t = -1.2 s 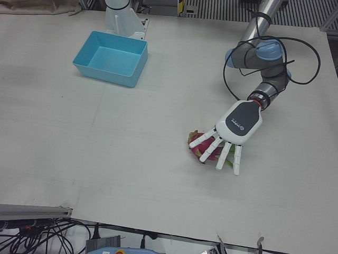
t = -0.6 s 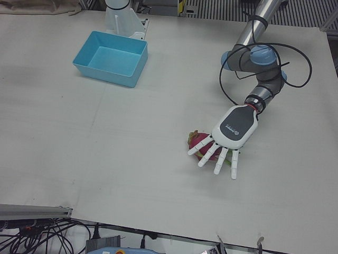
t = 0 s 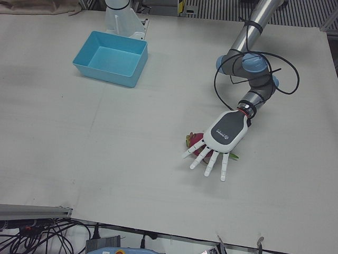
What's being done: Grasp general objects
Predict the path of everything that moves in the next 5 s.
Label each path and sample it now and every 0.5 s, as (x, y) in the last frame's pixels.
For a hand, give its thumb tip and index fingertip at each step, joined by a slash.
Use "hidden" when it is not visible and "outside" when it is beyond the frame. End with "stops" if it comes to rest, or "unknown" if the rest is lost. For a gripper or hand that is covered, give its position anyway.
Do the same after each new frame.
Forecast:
pink dragon fruit: (205, 148) (204, 148) (203, 148) (202, 149) (191, 140) (177, 126) (161, 103) (144, 81) (127, 64) (109, 46) (101, 37)
white five-fingered robot hand: (212, 138)/(183, 157) (210, 138)/(185, 158) (207, 139)/(187, 159) (205, 139)/(189, 160) (194, 130)/(179, 152) (181, 116)/(165, 139) (164, 92)/(147, 116) (148, 69)/(128, 95) (131, 53)/(110, 76) (114, 37)/(92, 58) (106, 27)/(84, 48)

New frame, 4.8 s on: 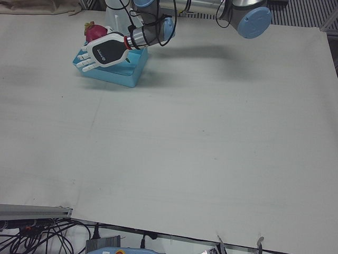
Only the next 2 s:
pink dragon fruit: (100, 37) (101, 37) (103, 45) (104, 52) (106, 59)
white five-fingered robot hand: (105, 28)/(82, 49) (107, 25)/(86, 47) (124, 52)/(100, 84) (141, 79)/(115, 122) (155, 102)/(127, 155)

